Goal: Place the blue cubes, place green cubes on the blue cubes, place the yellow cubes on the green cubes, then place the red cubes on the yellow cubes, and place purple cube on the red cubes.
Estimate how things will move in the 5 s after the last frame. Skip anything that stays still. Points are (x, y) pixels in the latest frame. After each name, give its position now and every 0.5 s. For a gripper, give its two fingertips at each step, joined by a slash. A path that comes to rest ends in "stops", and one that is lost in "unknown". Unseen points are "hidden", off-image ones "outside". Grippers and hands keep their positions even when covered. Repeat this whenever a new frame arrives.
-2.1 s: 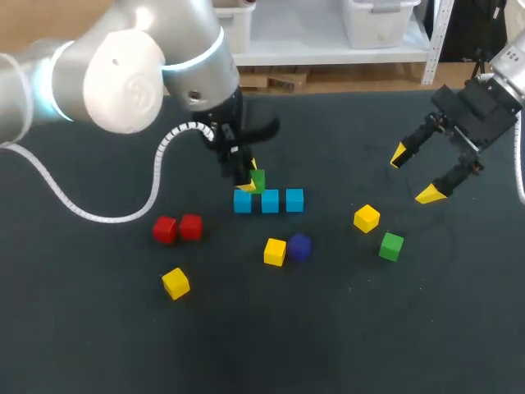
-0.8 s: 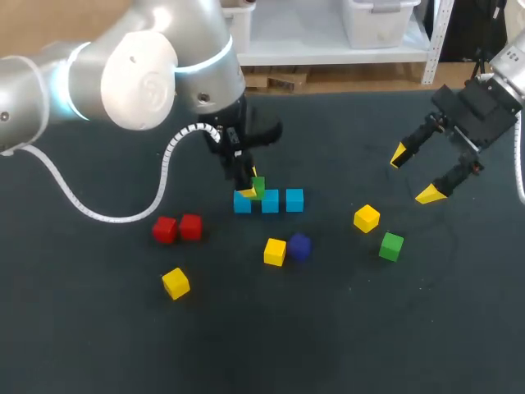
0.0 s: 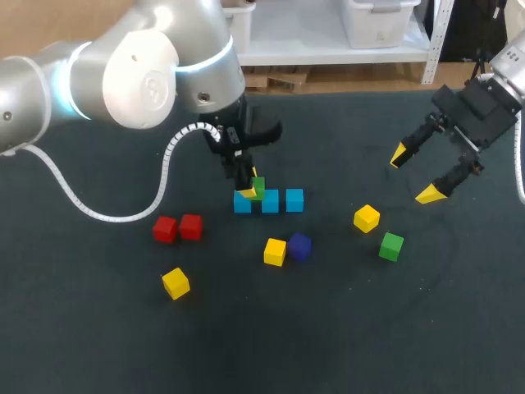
robot's left gripper: (252, 181)/(251, 193) (252, 181)/(251, 193) (252, 181)/(251, 193) (252, 175)/(249, 200) (245, 152)/(237, 188) (206, 157)/(191, 196) (170, 169)/(154, 212) (164, 173)/(151, 220) stops
robot's right gripper: (417, 199)/(395, 166) (417, 199)/(395, 166) (417, 199)/(395, 166) (417, 199)/(395, 166) (417, 199)/(395, 166) (417, 199)/(395, 166) (417, 199)/(395, 166) (423, 205)/(396, 170) (447, 248)/(403, 215) (428, 248)/(377, 226) (417, 246)/(373, 230)

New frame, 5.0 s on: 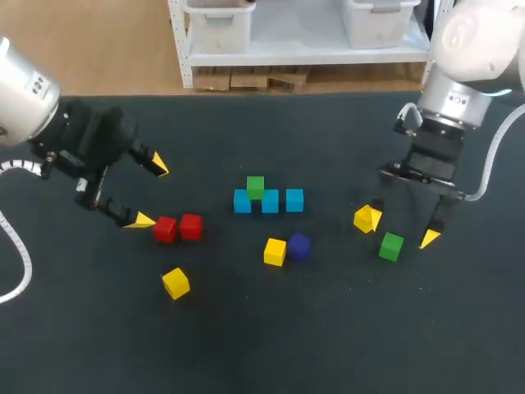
green cube: (391, 247) (391, 247) (391, 247) (386, 247) (382, 215) (347, 194) (317, 188) (288, 182) (287, 183) (285, 185) (283, 186)
robot's right gripper: (417, 246)/(373, 230) (408, 251)/(377, 240) (404, 248)/(373, 239) (394, 246)/(377, 240) (390, 216)/(375, 206) (353, 196)/(345, 183) (315, 186)/(314, 172) (292, 187)/(292, 173) (291, 187)/(291, 174) (288, 189)/(289, 176) (286, 189)/(287, 177)

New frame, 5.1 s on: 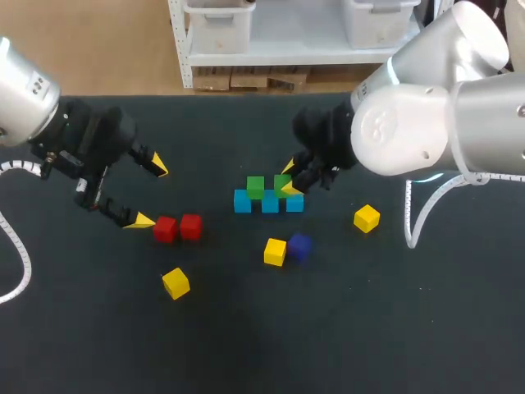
robot's right gripper: (286, 190)/(287, 177) (286, 192)/(287, 179) (287, 190)/(287, 178) (286, 190)/(286, 178) (286, 191)/(286, 179) (285, 191)/(286, 179) (286, 199)/(288, 169) (294, 198)/(295, 163) (341, 198)/(337, 161) (386, 218)/(360, 180) (397, 219)/(362, 186)

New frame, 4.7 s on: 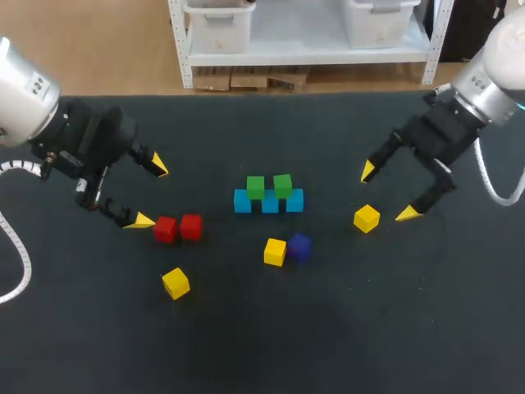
yellow cube: (367, 218) (367, 218) (367, 218) (367, 218) (366, 218) (365, 202) (346, 178) (313, 168) (283, 169) (272, 173) (271, 174)
robot's right gripper: (396, 218)/(364, 182) (393, 222)/(358, 189) (379, 219)/(358, 200) (375, 219)/(358, 204) (374, 221)/(358, 208) (369, 207)/(359, 197) (352, 175)/(348, 164) (315, 167)/(314, 154) (283, 171)/(281, 158) (272, 174)/(271, 161) (271, 177)/(270, 164)

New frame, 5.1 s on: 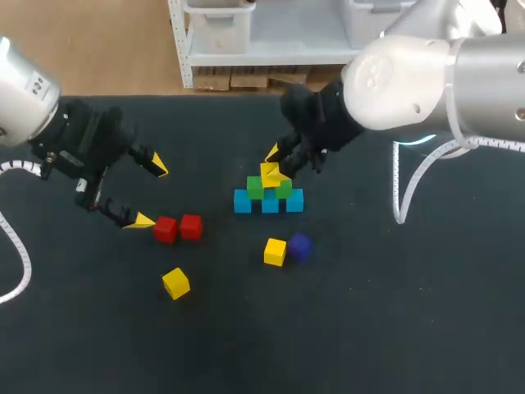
robot's right gripper: (271, 177)/(270, 164) (271, 175)/(271, 163) (270, 176)/(270, 163) (270, 177)/(269, 164) (269, 177)/(269, 165) (271, 178)/(270, 164) (275, 181)/(274, 149) (321, 181)/(319, 144) (329, 234)/(328, 193) (296, 263)/(297, 221) (267, 274)/(268, 234)

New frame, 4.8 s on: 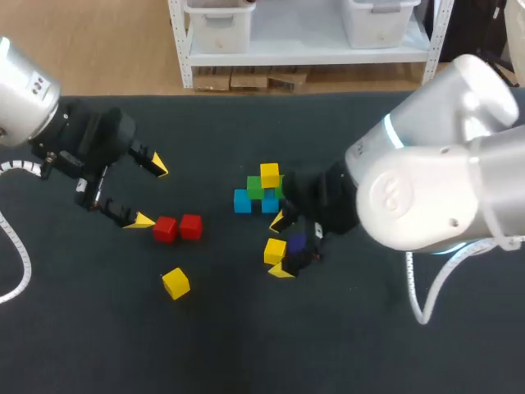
yellow cube: (275, 252) (275, 252) (275, 252) (272, 259) (272, 259) (270, 258) (268, 256) (278, 242) (306, 213) (316, 189) (304, 175)
robot's right gripper: (274, 272)/(275, 231) (271, 276)/(273, 238) (282, 279)/(286, 240) (282, 265)/(283, 251) (276, 277)/(279, 244) (275, 275)/(277, 246) (275, 263)/(277, 249) (283, 248)/(279, 235) (322, 213)/(316, 201) (327, 194)/(323, 181) (314, 179)/(309, 167)

